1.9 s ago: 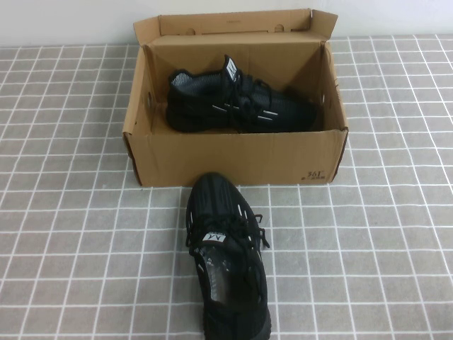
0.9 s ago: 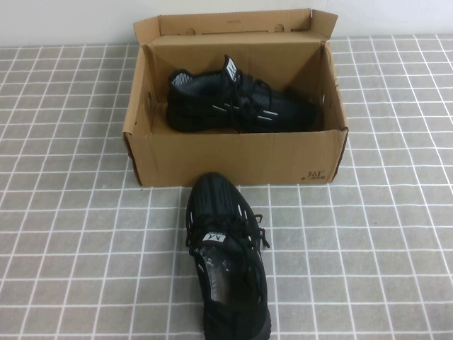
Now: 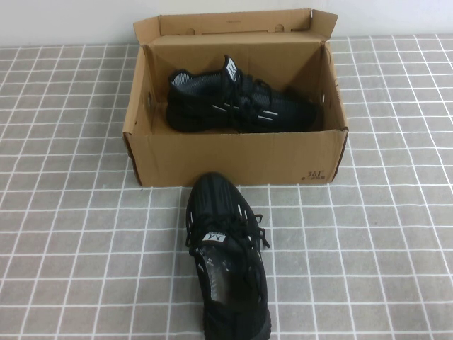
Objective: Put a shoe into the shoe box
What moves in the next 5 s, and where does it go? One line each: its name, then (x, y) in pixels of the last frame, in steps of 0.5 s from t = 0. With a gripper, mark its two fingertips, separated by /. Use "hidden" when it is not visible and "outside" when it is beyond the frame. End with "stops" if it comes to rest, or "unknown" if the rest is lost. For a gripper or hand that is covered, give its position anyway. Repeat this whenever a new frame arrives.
black sneaker: (228, 259) (228, 259) (228, 259) (228, 259) (228, 259) (228, 259) (228, 259) (231, 260) (251, 259) (287, 252) (299, 242)
robot's right gripper: outside outside (429, 260)/(429, 260) (293, 279)/(294, 278) (219, 266)/(235, 234) (214, 248)/(222, 212) (216, 250)/(222, 215) (220, 240)/(222, 223) (235, 222)/(235, 221) (272, 190)/(272, 187) (269, 192)/(269, 189)

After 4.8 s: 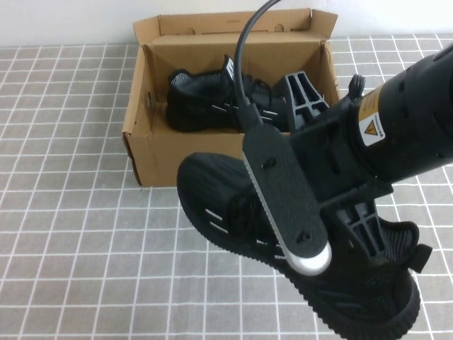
black sneaker: (301, 244) (297, 239) (293, 236) (290, 242) (290, 248) (292, 248) (296, 247) (299, 246) (303, 245) (302, 246) (297, 246)
robot's left gripper: outside outside outside (11, 263)/(11, 263) (113, 273)/(113, 273) (139, 161)/(139, 161) (178, 172)/(178, 172) (198, 209)/(198, 209) (193, 191)/(190, 234) (196, 166)/(193, 238) (221, 170)/(216, 243)
robot's right gripper: (271, 193)/(270, 191) (273, 179)/(272, 177) (262, 172)/(262, 170) (262, 192)/(261, 190) (255, 197)/(254, 195) (255, 197)/(254, 195) (260, 194)/(259, 192) (260, 194)/(259, 192) (265, 191)/(264, 189) (268, 195)/(266, 193) (261, 200)/(259, 198)

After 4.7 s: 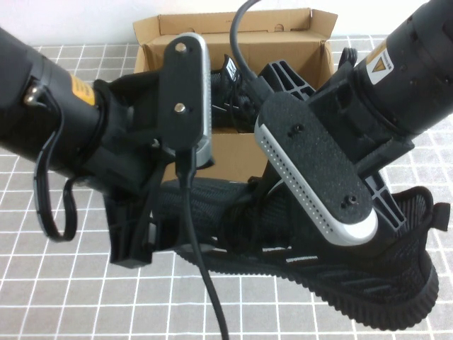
black sneaker: (301, 246) (294, 246) (294, 244) (293, 241) (295, 238) (301, 239) (305, 238) (304, 235) (286, 240) (263, 210) (245, 152)
robot's left gripper: (210, 168)/(206, 240) (221, 174)/(215, 248) (228, 178)/(223, 252) (234, 184)/(229, 255) (236, 188)/(231, 256) (236, 188)/(233, 250) (236, 201)/(233, 243) (234, 221)/(233, 228) (219, 224)/(218, 229) (206, 221)/(206, 225) (190, 196)/(191, 199)
robot's right gripper: (264, 198)/(263, 196) (257, 202)/(255, 200) (250, 205)/(249, 203) (250, 205)/(249, 203) (251, 205)/(249, 204) (255, 204)/(254, 203) (255, 205)/(253, 203) (254, 206)/(253, 204) (265, 209)/(251, 190) (316, 184)/(301, 155) (359, 125)/(358, 118)

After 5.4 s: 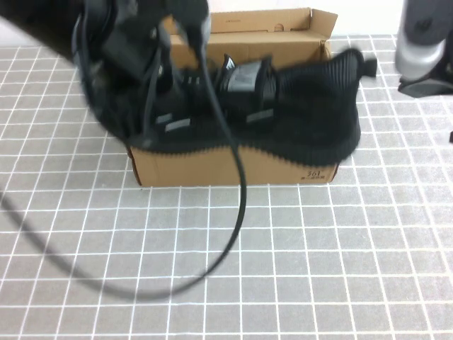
black sneaker: (230, 106) (230, 79) (239, 75) (242, 82) (244, 92) (242, 101) (237, 107) (235, 110) (235, 113) (236, 115) (237, 118)
robot's left gripper: (181, 96)/(182, 100) (192, 67)/(193, 70) (204, 63)/(204, 65) (207, 79)/(208, 81) (213, 89)/(213, 91) (214, 91)/(215, 93) (210, 100)/(210, 102) (207, 103)/(208, 105) (209, 109)/(210, 111) (214, 105)/(215, 107) (215, 115)/(215, 117)
robot's right gripper: (411, 89)/(411, 88) (424, 76)/(424, 76) (415, 115)/(415, 115) (409, 115)/(409, 115) (408, 111)/(408, 111) (407, 108)/(407, 108) (406, 108)/(406, 108) (397, 116)/(397, 116) stops

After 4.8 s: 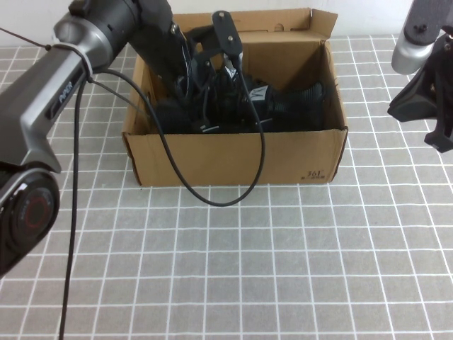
black sneaker: (237, 115) (236, 122) (234, 128) stops
robot's left gripper: (215, 111)/(216, 113) (215, 116)/(215, 119) (211, 66)/(217, 97) (235, 32)/(242, 56) (202, 43)/(204, 45) (178, 23)/(178, 23) outside outside outside (9, 254)/(9, 254) (50, 313)/(50, 313)
robot's right gripper: (397, 115)/(397, 115) (396, 114)/(396, 114) (394, 114)/(394, 114) (387, 111)/(387, 111) (404, 82)/(404, 81) (388, 68)/(388, 68) (412, 70)/(412, 70) outside outside outside outside

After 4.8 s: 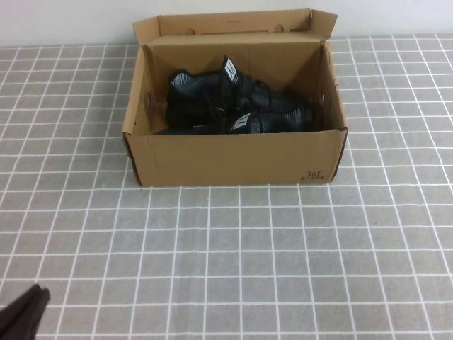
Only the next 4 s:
robot's left gripper: (42, 291)/(42, 291) (52, 328)/(52, 328) (53, 328)/(53, 328) (53, 329)/(53, 329) (53, 333)/(53, 333) (53, 333)/(53, 333) (53, 333)/(53, 333) (31, 290)/(31, 290) outside

